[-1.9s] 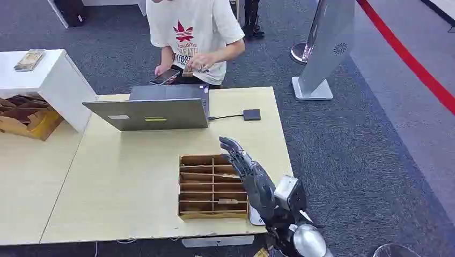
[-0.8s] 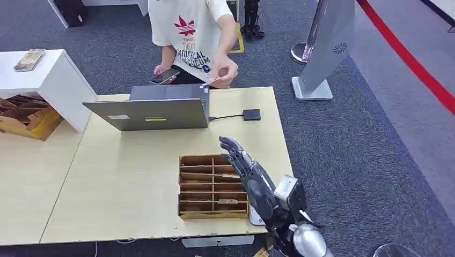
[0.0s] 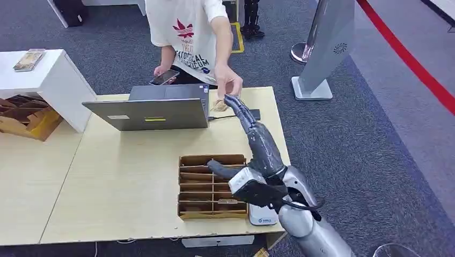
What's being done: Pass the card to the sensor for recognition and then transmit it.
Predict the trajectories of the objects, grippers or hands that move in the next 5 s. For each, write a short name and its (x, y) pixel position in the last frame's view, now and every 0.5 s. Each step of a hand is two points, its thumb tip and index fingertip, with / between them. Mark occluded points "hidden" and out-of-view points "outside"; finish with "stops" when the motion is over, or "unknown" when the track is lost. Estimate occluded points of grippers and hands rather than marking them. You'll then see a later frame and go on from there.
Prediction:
yellow printed card: (222, 105) (214, 112) (209, 116) (214, 117) (219, 119) (228, 130) (239, 146) (252, 160) (261, 170) (264, 179) (264, 187)
robot hand: (208, 163)/(225, 97) (207, 144)/(203, 90) (208, 130)/(195, 94) (210, 123)/(204, 108) (213, 122)/(210, 114) (227, 131)/(224, 122) (247, 143)/(245, 134) (262, 156)/(262, 147) (267, 167)/(267, 156) (268, 175)/(268, 164) (268, 182)/(267, 170)
human hand on the right: (221, 97)/(227, 101) (218, 103)/(225, 106) (217, 106)/(224, 109) (221, 109)/(227, 112) (226, 116)/(232, 120) (228, 119)/(234, 125) (229, 118)/(234, 127) (228, 114)/(233, 122) (226, 113)/(230, 119) stops

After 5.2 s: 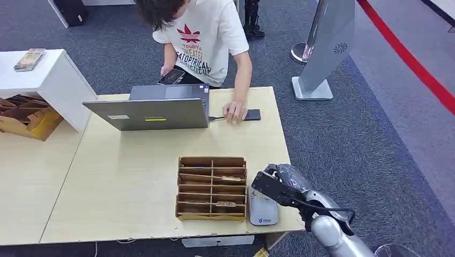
yellow printed card: (264, 190) (265, 195) (267, 198) (268, 201) (268, 202) (267, 203) stops
robot hand: (268, 184)/(267, 172) (269, 187)/(267, 175) (269, 189)/(268, 177) (270, 192)/(269, 180) (270, 193)/(269, 181) stops

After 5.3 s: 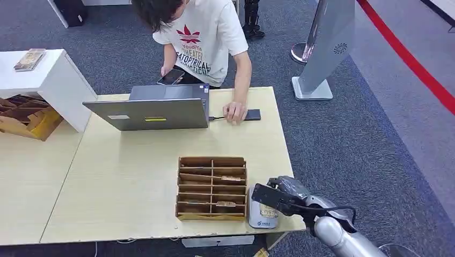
yellow printed card: (269, 206) (270, 204) (276, 198) (304, 171) (326, 149) (272, 125) (226, 96) (217, 84) (221, 90) (227, 102) (224, 104)
robot hand: (272, 196)/(270, 184) (272, 195)/(271, 183) (279, 190)/(278, 178) (312, 170)/(312, 160) (338, 153)/(340, 145) (283, 125)/(284, 115) (233, 94)/(234, 84) (219, 89)/(221, 77) (204, 128)/(201, 104) (186, 191)/(171, 148) (197, 203)/(193, 176)
human hand on the right: (224, 113)/(228, 121) (224, 113)/(228, 121) (224, 113)/(228, 121) (224, 113)/(229, 121) (224, 113)/(228, 120) (220, 102)/(228, 109) (215, 88)/(223, 93) (217, 82)/(223, 87) (221, 87)/(226, 93) (223, 97)/(226, 104) (222, 97)/(227, 106)

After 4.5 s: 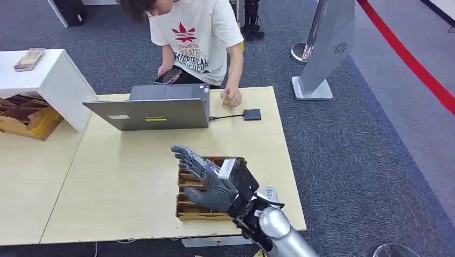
robot hand: (186, 191)/(171, 148) (197, 203)/(193, 176) (210, 187)/(205, 184) (211, 187)/(206, 176) (212, 186)/(207, 168) (218, 182)/(215, 166) (229, 176)/(229, 166) (235, 173)/(236, 159) (229, 180)/(229, 165) (218, 187)/(216, 172) (224, 179)/(222, 167)
human hand on the right: (223, 97)/(226, 104) (222, 97)/(227, 106) (221, 99)/(226, 107) (220, 101)/(225, 108) (219, 103)/(224, 109) (218, 104)/(224, 110) (219, 102)/(225, 109) (220, 101)/(226, 108) (220, 103)/(224, 110) stops

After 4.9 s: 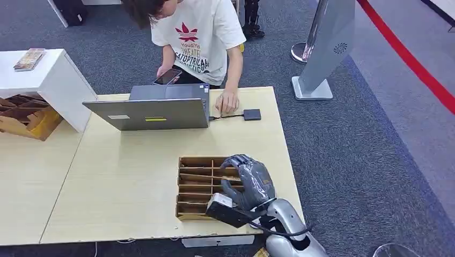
yellow printed card: (231, 180) (231, 180) (231, 180) (231, 180) (231, 180) (233, 179) (237, 179) (240, 176) (250, 165) (267, 148) (262, 139)
robot hand: (223, 180)/(220, 167) (230, 175)/(228, 165) (225, 180)/(223, 169) (222, 183)/(220, 172) (224, 183)/(222, 173) (228, 182)/(226, 174) (231, 180)/(230, 175) (233, 178)/(232, 172) (247, 165)/(247, 157) (272, 145)/(274, 138) (268, 135)/(270, 128)

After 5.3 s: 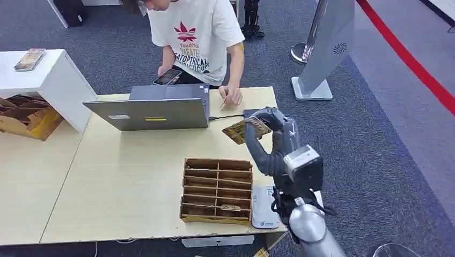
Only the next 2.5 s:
yellow printed card: (225, 102) hidden hidden hidden (225, 88) (225, 96)
yellow printed card: (247, 130) (215, 111) (211, 89) (213, 85) (220, 86) (224, 93)
robot hand: (250, 124)/(252, 116) (213, 107)/(214, 96) (203, 87)/(205, 75) (203, 84)/(205, 72) (185, 108)/(195, 73) (174, 130)/(174, 100)
human hand on the right: (220, 92)/(227, 102) (225, 92)/(230, 99) (217, 83)/(223, 88) (211, 77)/(218, 82) (218, 83)/(227, 91) (215, 87)/(229, 97)

